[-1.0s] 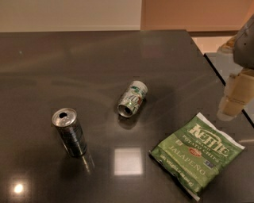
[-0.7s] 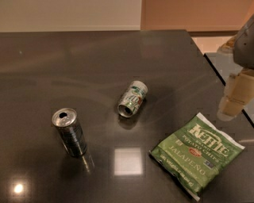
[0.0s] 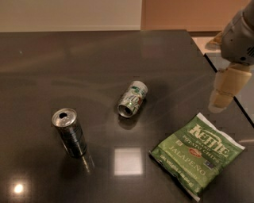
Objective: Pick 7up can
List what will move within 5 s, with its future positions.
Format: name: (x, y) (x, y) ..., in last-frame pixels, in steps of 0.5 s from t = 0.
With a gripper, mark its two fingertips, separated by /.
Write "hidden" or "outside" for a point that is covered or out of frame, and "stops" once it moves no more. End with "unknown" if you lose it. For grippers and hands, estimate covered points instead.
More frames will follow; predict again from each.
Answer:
white and green 7up can: (133, 99) (133, 99) (133, 99) (133, 99) (133, 99) (133, 99) (133, 99) (133, 99) (133, 99) (132, 98) (135, 91)
robot gripper: (206, 47)/(214, 111) (187, 46)/(201, 105) (168, 46)/(188, 100) (150, 48)/(177, 97) (134, 56)/(169, 100) (119, 64)/(163, 104) (111, 76)/(160, 108) (107, 86)/(157, 112) (107, 94)/(152, 113) (115, 97)/(144, 109) (122, 93)/(143, 103)

